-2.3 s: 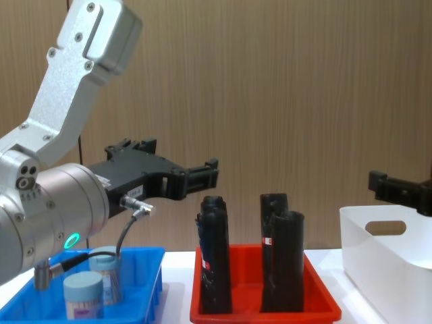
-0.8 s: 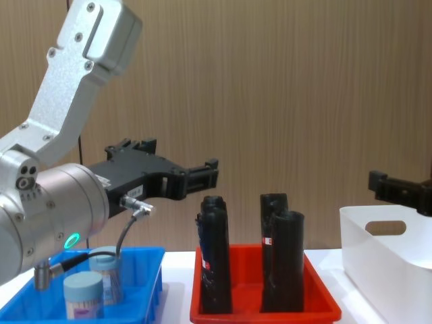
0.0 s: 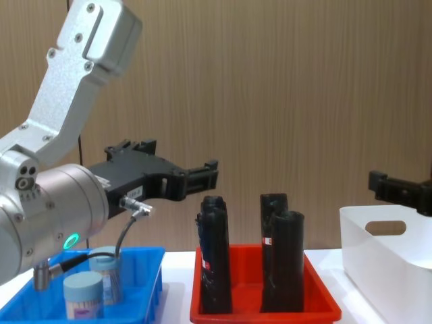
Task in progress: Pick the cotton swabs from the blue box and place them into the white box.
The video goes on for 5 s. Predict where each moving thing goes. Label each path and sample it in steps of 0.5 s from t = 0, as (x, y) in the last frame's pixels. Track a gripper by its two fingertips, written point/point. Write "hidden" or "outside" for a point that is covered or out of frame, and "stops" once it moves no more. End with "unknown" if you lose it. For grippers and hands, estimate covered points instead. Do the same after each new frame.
left gripper: (153, 148)/(214, 169) (138, 155)/(202, 174) (110, 170)/(176, 184) (63, 198)/(132, 210) (32, 221)/(100, 230) (33, 230)/(97, 237) (42, 239)/(101, 244) (56, 252)/(113, 257) (69, 266)/(122, 272) (69, 259)/(122, 266) (66, 247)/(119, 256)

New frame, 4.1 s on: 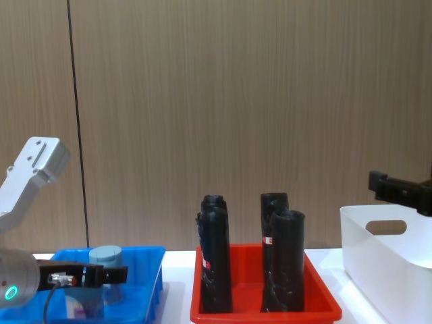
clear cotton swab jar with light blue lid: (84, 304) (84, 304) (84, 304) (84, 304) (84, 304) (84, 304) (87, 303) (89, 303) (86, 304) (87, 279) (108, 225)
left gripper: (72, 269)/(124, 275) (69, 257)/(122, 264) (66, 245)/(119, 253) (63, 232)/(117, 242) (59, 242)/(113, 250) (61, 260)/(113, 265) (68, 268)/(111, 274) (76, 277)/(110, 282) (75, 280)/(106, 285) (76, 254)/(106, 260) (95, 200)/(127, 207)

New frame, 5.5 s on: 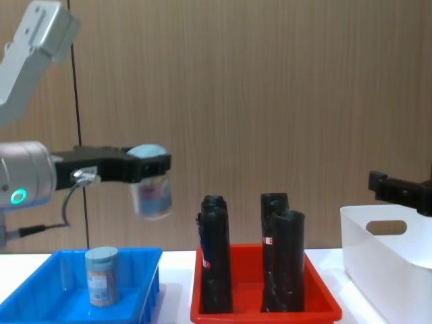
clear cotton swab jar with light blue lid: (150, 182) (203, 155) (236, 144) (265, 134) (286, 126) (271, 125) (265, 127) (268, 134) (270, 136) stops
left gripper: (134, 155)/(167, 162) (185, 125)/(220, 134) (220, 112)/(252, 118) (253, 102)/(281, 104) (276, 93)/(301, 93) (261, 90)/(288, 91) (255, 91)/(282, 92) (258, 98)/(285, 99) (260, 99)/(287, 101) stops
right gripper: (373, 180)/(431, 169) (373, 180)/(431, 169) (373, 180)/(431, 169) (373, 180)/(431, 169) (373, 180)/(431, 169) (373, 180)/(431, 169) (373, 180)/(431, 169) (372, 180)/(431, 169) (368, 180)/(428, 168) (357, 180)/(415, 165) (335, 177)/(384, 160)

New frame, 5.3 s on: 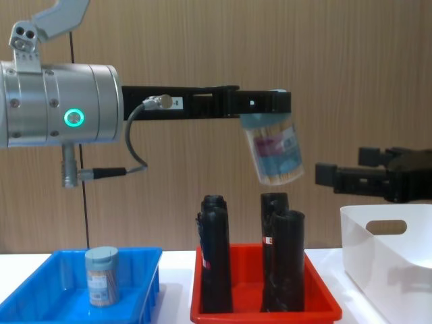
left gripper: (261, 101)/(288, 102) (261, 101)/(288, 102) (261, 101)/(288, 102) (261, 101)/(288, 102) (261, 101)/(288, 102) (261, 101)/(288, 102) (261, 101)/(288, 102) (260, 99)/(287, 101) (260, 98)/(287, 100) (251, 100)/(291, 102) (241, 100)/(293, 104)
right gripper: (320, 173)/(363, 157) (298, 161)/(339, 144) (279, 159)/(318, 143) (266, 162)/(304, 145) (263, 163)/(298, 144) (260, 160)/(293, 142) (255, 158)/(286, 142) (251, 155)/(282, 140) (248, 150)/(279, 135) (246, 142)/(278, 129) (246, 139)/(279, 126)

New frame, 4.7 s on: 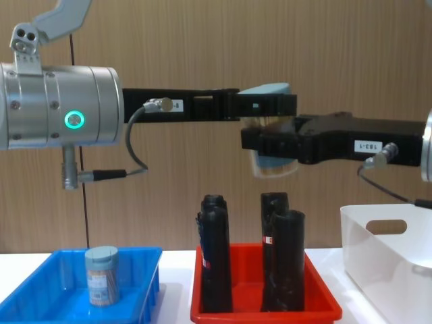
clear cotton swab jar with light blue lid: (269, 131) (271, 132) (285, 138) (320, 150) (354, 163) (381, 181) (402, 201) (410, 215) hidden hidden hidden
left gripper: (244, 101)/(293, 105) (238, 99)/(293, 103) (234, 97)/(294, 103) (234, 97)/(294, 103) (234, 97)/(294, 103) (234, 97)/(294, 103) (234, 97)/(294, 103) (234, 97)/(294, 103) (234, 97)/(294, 103) (231, 103)/(289, 109) (222, 116)/(279, 124)
right gripper: (246, 138)/(278, 126) (247, 140)/(279, 127) (262, 145)/(294, 133) (297, 157)/(329, 146) (332, 169)/(363, 160) (360, 186)/(390, 179) (382, 202)/(415, 195) (391, 211)/(430, 204) stops

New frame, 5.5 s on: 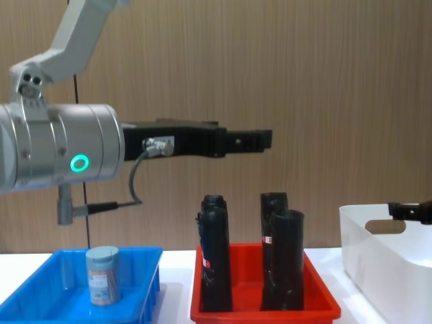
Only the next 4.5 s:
left gripper: (214, 130)/(269, 139) (188, 142)/(244, 159) (167, 145)/(226, 165) (154, 146)/(215, 168) stops
right gripper: (391, 209)/(431, 202) (385, 209)/(431, 200) (380, 202)/(431, 191) (376, 193)/(431, 182) (373, 181)/(431, 170) (373, 181)/(431, 170) (373, 180)/(431, 169) (367, 183)/(427, 173) (337, 198)/(388, 190) (306, 213)/(349, 207)

